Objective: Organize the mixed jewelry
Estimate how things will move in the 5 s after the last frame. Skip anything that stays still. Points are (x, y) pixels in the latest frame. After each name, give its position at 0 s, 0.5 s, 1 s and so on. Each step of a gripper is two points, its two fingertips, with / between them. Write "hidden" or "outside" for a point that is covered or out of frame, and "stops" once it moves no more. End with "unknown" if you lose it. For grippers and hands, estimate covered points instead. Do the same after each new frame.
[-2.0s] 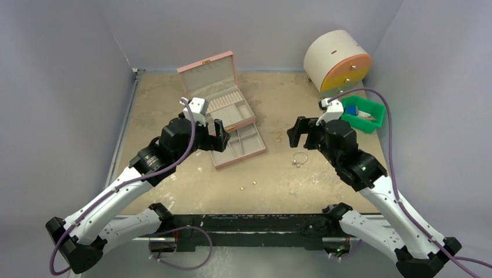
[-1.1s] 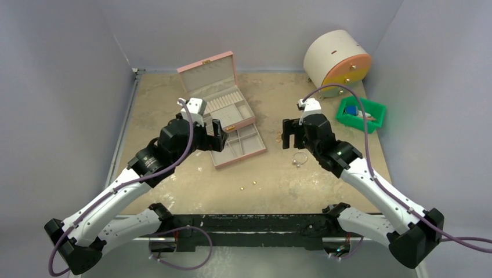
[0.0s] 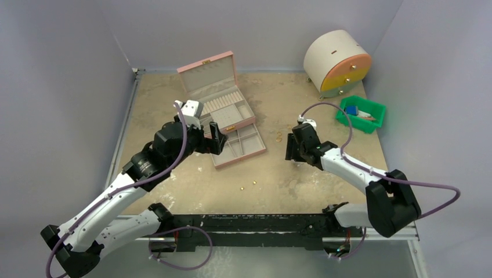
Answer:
robot's right gripper: (288, 155)/(301, 156) (288, 159)/(299, 159) (289, 159)/(297, 160) (292, 160)/(294, 160) (291, 158)/(293, 158) (286, 146)/(288, 146) (262, 138)/(264, 138) (246, 147)/(248, 146) (244, 145)/(246, 145) (245, 146)/(247, 146) (245, 142)/(251, 142)

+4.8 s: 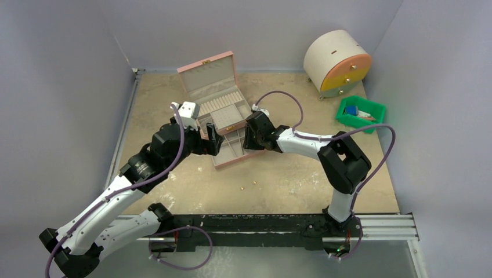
robot's right gripper: (244, 145)/(251, 145) (250, 136)/(257, 136) (278, 139)/(287, 138) (287, 140)/(294, 140) (280, 134)/(284, 134) (279, 135)/(282, 135) (279, 136)/(282, 136) (279, 137)/(282, 137) (282, 136)/(282, 136) (282, 136)/(282, 136) (272, 136)/(272, 136)

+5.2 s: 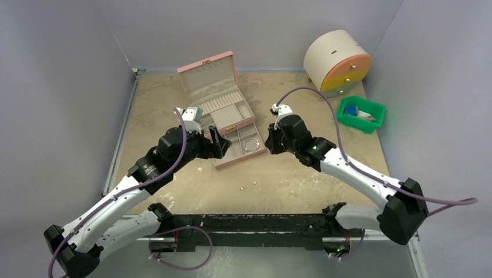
robot's left gripper: (210, 139)/(230, 142) (232, 149)/(242, 147) (240, 150)/(243, 149) (241, 150)/(243, 149) (242, 150)/(243, 149) (242, 150)/(243, 150) (241, 151)/(241, 151) (241, 158)/(241, 158) stops
robot's right gripper: (266, 143)/(266, 143) (253, 150)/(253, 150) (248, 151)/(248, 151) (248, 150)/(248, 150) (246, 149)/(246, 149) (246, 149)/(246, 149) (244, 152)/(249, 150) (252, 156)/(257, 151) (249, 167)/(250, 160) (246, 166)/(246, 160) (245, 163)/(245, 160)

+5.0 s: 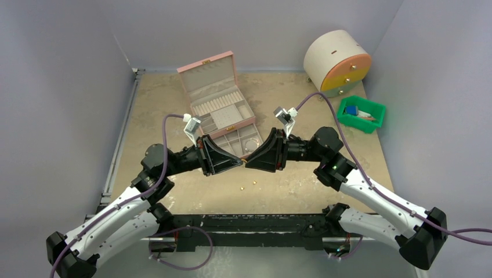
small gold ring: (244, 161) (244, 161) (244, 161) (243, 160) (243, 159) (241, 150) hidden hidden hidden hidden hidden
robot's left gripper: (242, 160)/(242, 160) (242, 160)/(242, 160) (242, 160)/(242, 160) (242, 160)/(242, 160) (242, 159)/(242, 160) (235, 152)/(240, 156) (212, 143)/(226, 149) (182, 140)/(199, 142) (170, 142)/(188, 141) (165, 142)/(183, 140) (164, 142)/(183, 140)
robot's right gripper: (245, 163)/(245, 160) (245, 163)/(245, 160) (245, 163)/(245, 161) (245, 162)/(245, 160) (245, 161)/(245, 161) (245, 152)/(245, 152) (239, 127)/(239, 127) (230, 110)/(230, 110) (223, 104)/(223, 104) stops

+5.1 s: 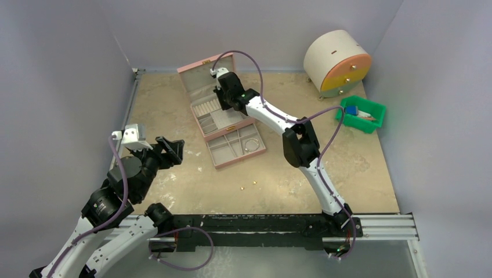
robot's right gripper: (223, 103)/(223, 103) (222, 102)/(222, 102) (221, 102)/(223, 102) (219, 102)/(224, 100) (223, 91)/(230, 89) (253, 112)/(261, 110) (281, 128)/(287, 127) (281, 135)/(285, 134) (280, 130)/(283, 129) stops

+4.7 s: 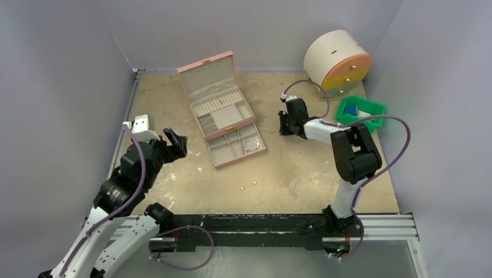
robot's left gripper: (166, 140)/(185, 137) (166, 140)/(185, 137) (166, 140)/(185, 137) (168, 140)/(187, 137) (180, 140)/(198, 138) (212, 146)/(224, 144) (228, 150)/(234, 147) (231, 148)/(235, 147) stops
robot's right gripper: (281, 130)/(283, 130) (281, 130)/(282, 130) (279, 131)/(279, 131) (279, 139)/(279, 139) (277, 138)/(277, 138) (261, 141)/(261, 141) (248, 144)/(248, 144) (239, 144)/(239, 144) (236, 144)/(236, 144) stops

